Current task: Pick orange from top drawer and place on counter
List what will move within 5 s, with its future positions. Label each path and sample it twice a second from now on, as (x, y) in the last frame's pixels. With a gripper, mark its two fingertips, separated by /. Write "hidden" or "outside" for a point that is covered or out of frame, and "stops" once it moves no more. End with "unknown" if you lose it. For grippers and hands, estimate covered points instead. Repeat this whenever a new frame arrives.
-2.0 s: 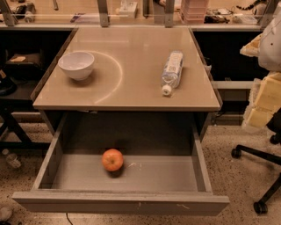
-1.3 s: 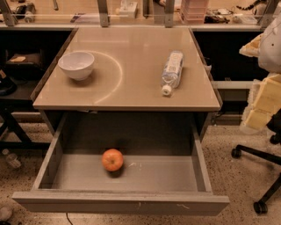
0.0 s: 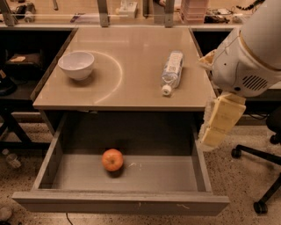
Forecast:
robot gripper: (204, 149)/(198, 62) (175, 155)/(175, 73) (146, 161)/(151, 83) (133, 172)/(148, 104) (119, 179)/(137, 121) (115, 182)/(132, 124) (112, 184)/(127, 127) (109, 181)/(125, 127) (106, 178)/(122, 127) (108, 179)/(123, 128) (105, 186)/(120, 133)

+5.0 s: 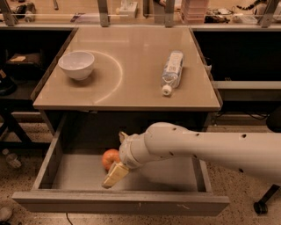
orange fruit: (112, 160) (112, 160) (112, 160) (112, 161) (111, 163) (110, 160) (109, 151) (112, 132) (114, 112) (116, 94) (121, 83)
robot gripper: (105, 186)/(120, 133) (103, 188)/(117, 135) (101, 189)/(114, 138) (101, 181)/(110, 144) (102, 174)/(106, 149) (101, 171)/(106, 146) (99, 161)/(105, 136) (99, 142)/(107, 118) (100, 121)/(108, 99) (104, 103)/(113, 81) (111, 91)/(119, 70)

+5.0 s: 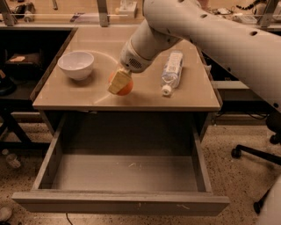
orange fruit: (121, 83) (124, 81) (125, 81) (126, 81) (126, 81) (127, 80) (131, 76) (131, 73) stops
robot gripper: (111, 91)/(119, 70) (114, 88)/(122, 68) (116, 88)/(123, 68) (116, 88)/(123, 69) (116, 88)/(123, 69) (116, 90)/(124, 67) (116, 94)/(127, 61) (117, 96)/(129, 57) (126, 81)/(137, 42) (139, 58)/(149, 21) (152, 36)/(161, 0)

